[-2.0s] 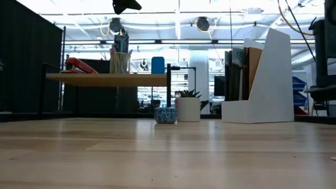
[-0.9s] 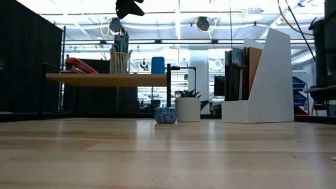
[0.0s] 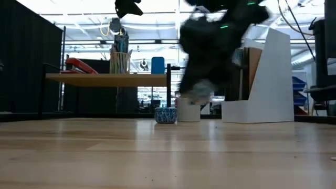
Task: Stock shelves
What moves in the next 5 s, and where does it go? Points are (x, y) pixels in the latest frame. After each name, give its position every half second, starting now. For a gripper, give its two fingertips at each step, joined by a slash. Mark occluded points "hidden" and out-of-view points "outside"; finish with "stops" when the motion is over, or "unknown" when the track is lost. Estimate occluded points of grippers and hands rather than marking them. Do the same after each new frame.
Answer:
white floral ceramic pot: (200, 92) (156, 107) (130, 116) (128, 116) (128, 117) (128, 117) (128, 117) (128, 117) (128, 117) (128, 117) (111, 116)
left gripper: (143, 14)/(141, 2) (142, 15)/(140, 2) (142, 15)/(140, 1) (143, 14)/(140, 1) (140, 25)/(141, 11) (137, 39)/(143, 23) (134, 52)/(145, 35) (132, 81)/(144, 72) (131, 96)/(140, 93) (130, 107)/(135, 109) (109, 110)/(111, 115)
right gripper: (182, 96)/(211, 93) (138, 113)/(168, 108) (120, 111)/(146, 106) (139, 78)/(155, 80) (165, 52)/(177, 56) (194, 29)/(203, 34) (222, 6)/(229, 11) (233, 0)/(239, 6) outside outside outside

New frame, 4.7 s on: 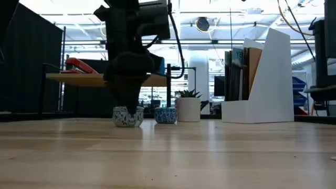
white floral ceramic pot: (128, 117) (99, 115) (70, 114) (41, 112) (39, 114) (38, 114) (37, 114) (33, 114) (25, 114) (28, 114) (31, 113)
left gripper: (130, 111)/(133, 115) (94, 110)/(97, 114) (58, 109)/(60, 114) (22, 108)/(24, 113) (21, 106)/(21, 112) (31, 99)/(31, 104) (46, 96)/(48, 100) (41, 110)/(43, 115) (29, 112)/(29, 119) (31, 113)/(32, 120) (33, 113)/(34, 120)

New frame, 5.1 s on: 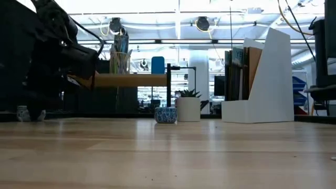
left gripper: (34, 113)/(34, 121) (50, 102)/(51, 109) (94, 67)/(98, 71) (100, 56)/(103, 59) (106, 45)/(108, 46) (109, 39)/(110, 39) (107, 40)/(109, 40) (106, 41)/(108, 40) (106, 41)/(108, 40) (106, 41)/(108, 40) (88, 51)/(90, 51)
right gripper: outside outside outside outside outside (144, 73)/(172, 84) (134, 80)/(161, 93) (124, 87)/(151, 102) (131, 90)/(157, 107) (134, 94)/(160, 109) (140, 64)/(165, 79)

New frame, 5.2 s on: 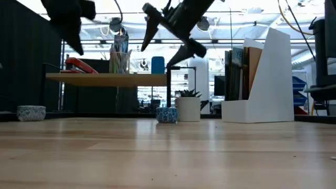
left gripper: (81, 55)/(83, 55) (49, 95)/(51, 99) (43, 107)/(45, 111) (77, 74)/(79, 76) (110, 42)/(112, 41) (132, 21)/(134, 18) (144, 11)/(146, 6) (142, 15)/(147, 8) (142, 15)/(146, 9) (142, 16)/(146, 11) (141, 21)/(145, 15)
right gripper: (142, 51)/(166, 67) (144, 46)/(167, 61) (149, 45)/(170, 59) (175, 31)/(193, 45) (201, 18)/(216, 31) (224, 14)/(237, 24) (240, 16)/(251, 22) (238, 16)/(245, 21) (231, 24)/(234, 26) (233, 41)/(235, 42) (233, 45)/(236, 45)

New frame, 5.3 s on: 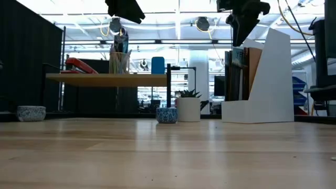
teal and black book: (240, 81) (241, 81) (243, 79) (242, 69) (233, 49) (224, 30) (227, 13) (299, 8) (317, 46) (332, 85) (331, 110)
right gripper: (233, 47)/(237, 47) (236, 63)/(245, 64) (237, 63)/(243, 64) (236, 49)/(241, 50) (237, 32)/(242, 32) (238, 14)/(242, 15) (239, 0)/(243, 0) outside outside (328, 94)/(332, 79) (285, 74)/(292, 69)

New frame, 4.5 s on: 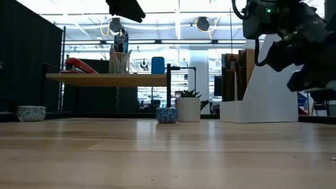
teal and black book: (333, 87) (331, 111) (329, 130) stops
orange illustrated book: (248, 83) (248, 83) (248, 83) (248, 83) (248, 83) (248, 83) (248, 83) (248, 83) (248, 83) (245, 70) (233, 41)
right gripper: (328, 94)/(332, 79) (283, 73)/(290, 68) (245, 54)/(255, 57) (237, 45)/(245, 45) (232, 39)/(238, 37) (236, 47)/(242, 46) (236, 51)/(242, 51) (239, 59)/(245, 60) (241, 65)/(246, 65) (235, 46)/(239, 46) (229, 9)/(233, 8)

